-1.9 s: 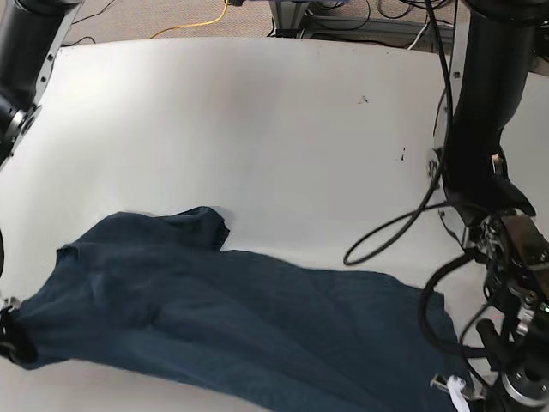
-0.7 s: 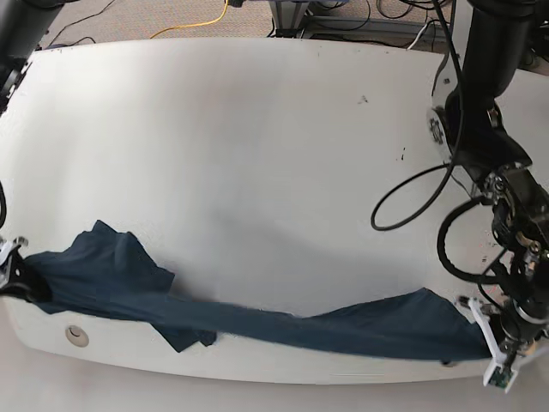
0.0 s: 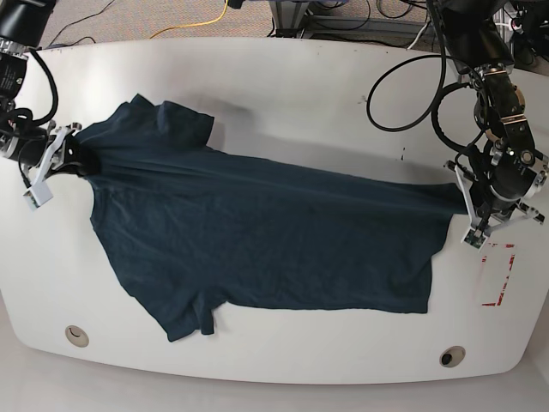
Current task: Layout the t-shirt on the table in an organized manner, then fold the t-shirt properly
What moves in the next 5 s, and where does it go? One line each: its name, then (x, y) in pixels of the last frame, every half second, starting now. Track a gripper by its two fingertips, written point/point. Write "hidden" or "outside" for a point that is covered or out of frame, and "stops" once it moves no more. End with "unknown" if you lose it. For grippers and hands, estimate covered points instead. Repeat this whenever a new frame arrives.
dark blue t-shirt: (255, 224) (261, 204) (268, 183) (269, 180) (267, 189) (266, 195) stops
robot's left gripper: (478, 216)/(477, 215) (487, 163)/(486, 163) (487, 132)/(486, 132) (487, 145)/(486, 144) (475, 170)/(474, 169) (472, 177)/(471, 176) (473, 185)/(461, 176) (486, 207)/(467, 193) (493, 232)/(473, 216) (494, 235)/(473, 219) (493, 230)/(472, 214)
robot's right gripper: (95, 173)/(94, 174) (117, 123)/(116, 123) (129, 92)/(128, 93) (129, 95)/(128, 96) (125, 117)/(124, 118) (127, 136)/(126, 136) (131, 141)/(104, 148) (128, 129)/(94, 140) (146, 94)/(116, 98) (161, 86)/(129, 87) (179, 87)/(155, 89)

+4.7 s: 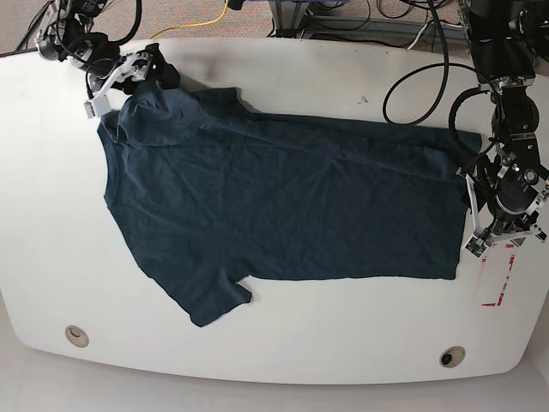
robot's left gripper: (494, 235)/(473, 219) (493, 229)/(472, 213) (491, 222)/(470, 205) (491, 222)/(471, 206) (492, 215)/(472, 199) (492, 212)/(472, 196) (464, 214)/(445, 196) (454, 206)/(437, 195) (461, 206)/(444, 195) (489, 197)/(472, 188) (470, 164)/(451, 155)
robot's right gripper: (173, 87)/(142, 90) (170, 85)/(166, 85) (171, 106)/(169, 107) (167, 157)/(166, 158) (167, 181)/(161, 182) (137, 181)/(112, 187) (108, 142)/(72, 153) (114, 128)/(72, 137) (126, 134)/(85, 139) (111, 139)/(108, 139) (112, 136)/(108, 136)

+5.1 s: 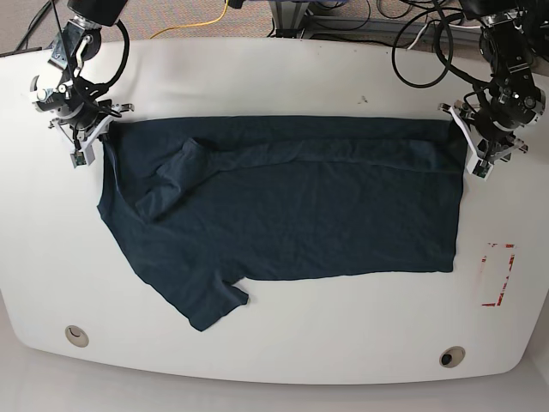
dark blue t-shirt: (267, 202) (267, 202) (267, 202) (260, 193) (262, 167) (260, 152) (259, 142) (260, 136) stops
robot's left gripper: (471, 162)/(449, 151) (476, 149)/(450, 138) (469, 154)/(444, 145) (449, 139)/(448, 138) (449, 97)/(448, 96) (451, 86)/(450, 85) (453, 86)/(452, 85) (467, 90)/(452, 78) (491, 125)/(466, 106) (529, 223)/(501, 207) (480, 255)/(454, 241)
robot's right gripper: (112, 135)/(108, 136) (112, 135)/(108, 136) (111, 135)/(109, 135) (108, 117)/(106, 117) (106, 89)/(104, 89) (95, 75)/(92, 76) (93, 68)/(90, 69) (92, 61)/(61, 66) (77, 95)/(30, 103) (82, 175)/(37, 183) (117, 210)/(78, 215)

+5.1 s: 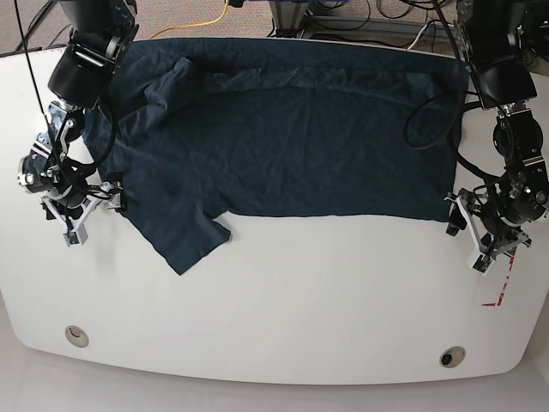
robot's left gripper: (473, 250)/(448, 237) (463, 234)/(439, 222) (464, 229)/(439, 217) (463, 222)/(439, 210) (462, 224)/(438, 212) (456, 215)/(432, 206) (453, 222)/(430, 216) (431, 219)/(431, 219) (421, 213)/(421, 213) (432, 220)/(431, 220) (441, 209)/(440, 209)
robot's right gripper: (122, 211)/(84, 215) (135, 215)/(100, 215) (150, 217)/(125, 219) (143, 218)/(139, 218) (143, 218)/(142, 218) (143, 218)/(143, 218) (143, 217)/(143, 217) (143, 214)/(142, 214) (140, 212)/(139, 212) (121, 222)/(121, 222) (106, 210)/(105, 210)

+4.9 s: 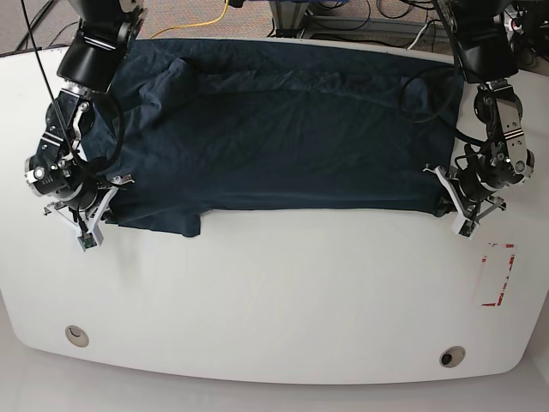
dark blue t-shirt: (265, 130) (270, 122) (269, 106) (267, 99) stops
robot's left gripper: (439, 214)/(438, 213) (454, 202)/(453, 202) (452, 178)/(451, 178) (451, 157)/(450, 156) (457, 154)/(444, 145) (466, 159)/(446, 146) (465, 174)/(445, 160) (466, 181)/(446, 167) stops
robot's right gripper: (108, 215)/(107, 215) (101, 197)/(100, 197) (96, 154)/(95, 155) (96, 120)/(95, 121) (112, 108)/(74, 115) (96, 150)/(56, 153) (142, 160)/(104, 164) (156, 156)/(121, 159) (150, 159)/(131, 160) (154, 167)/(152, 168) (152, 176)/(151, 176)

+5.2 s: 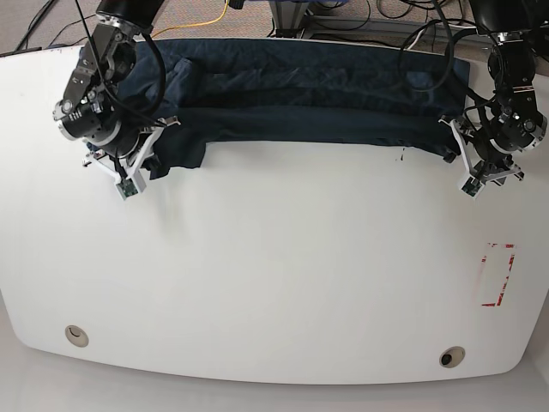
robot's left gripper: (466, 181)/(446, 167) (465, 181)/(445, 166) (452, 172)/(433, 157) (452, 172)/(432, 157) (451, 173)/(432, 158) (451, 183)/(431, 167) (451, 183)/(431, 166) (451, 183)/(431, 167) (451, 183)/(431, 167) (451, 183)/(431, 167) (435, 176)/(415, 159)
robot's right gripper: (157, 165)/(155, 166) (170, 123)/(169, 124) (169, 100)/(168, 101) (174, 75)/(155, 91) (163, 84)/(137, 107) (164, 100)/(135, 116) (159, 105)/(150, 109) (193, 80)/(185, 85) (210, 55)/(203, 61) (210, 57)/(204, 65) (165, 99)/(158, 104)

